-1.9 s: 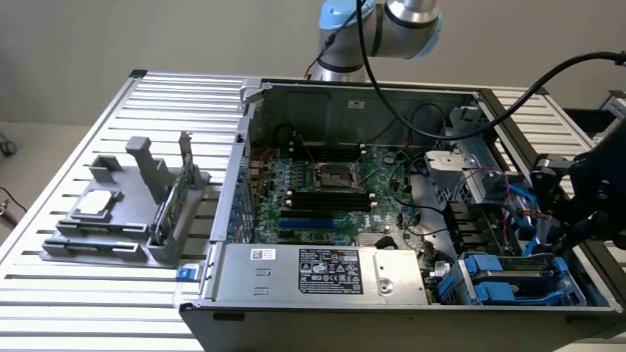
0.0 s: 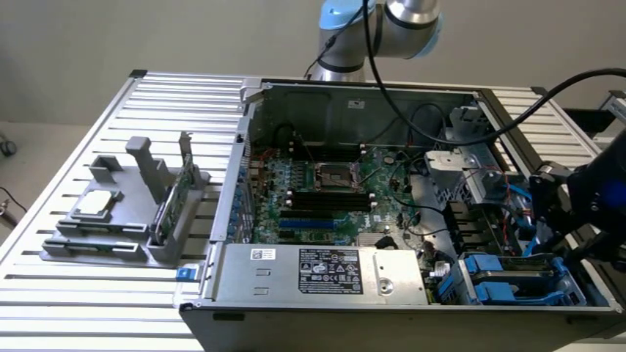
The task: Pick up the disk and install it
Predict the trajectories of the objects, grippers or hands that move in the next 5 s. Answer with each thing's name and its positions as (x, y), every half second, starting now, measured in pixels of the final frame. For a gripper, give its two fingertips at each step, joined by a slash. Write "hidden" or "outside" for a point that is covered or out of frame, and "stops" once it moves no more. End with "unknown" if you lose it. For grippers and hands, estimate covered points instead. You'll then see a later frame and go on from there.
gripper: (567, 264)/(547, 250) (568, 269)/(548, 255) (569, 273)/(550, 258) (568, 270)/(549, 255) (561, 259)/(543, 244) (558, 253)/(540, 239) (558, 257)/(541, 242) stops

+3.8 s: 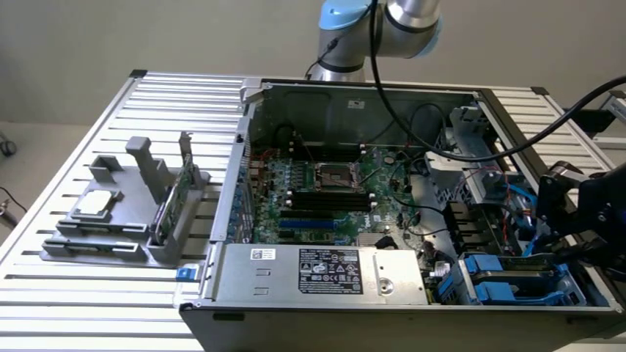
gripper: (558, 261)/(541, 246) (556, 260)/(540, 245) (556, 261)/(540, 246) (556, 262)/(541, 247) (555, 260)/(540, 245) (555, 259)/(540, 244) (555, 259)/(541, 244) (554, 259)/(541, 243) (555, 258)/(542, 243) (551, 253)/(546, 247) (547, 253)/(542, 247)

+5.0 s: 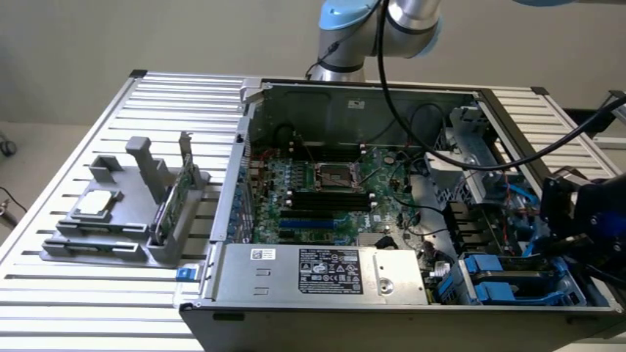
gripper: (547, 253)/(542, 247) (540, 253)/(536, 247) (537, 252)/(532, 246) (536, 253)/(531, 247) (536, 253)/(531, 246) (534, 252)/(530, 245) (521, 252)/(517, 246) (521, 251)/(517, 245) (527, 249)/(523, 242) (531, 251)/(527, 245) (535, 255)/(531, 248)

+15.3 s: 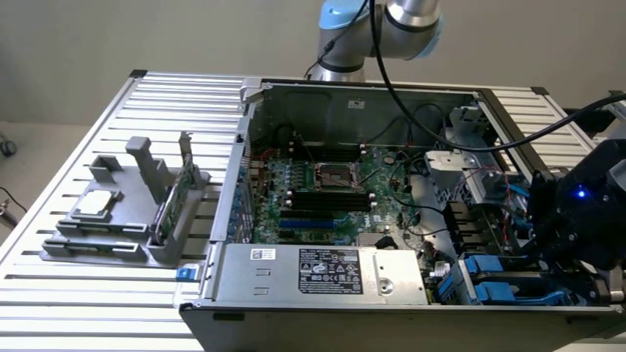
gripper: (532, 266)/(529, 259) (532, 266)/(529, 259) (531, 267)/(528, 260) (530, 268)/(527, 261) (530, 268)/(527, 261) (531, 269)/(527, 259) (536, 268)/(530, 253) (541, 263)/(535, 248) (546, 258)/(540, 243) (547, 256)/(541, 240) (543, 254)/(537, 239)

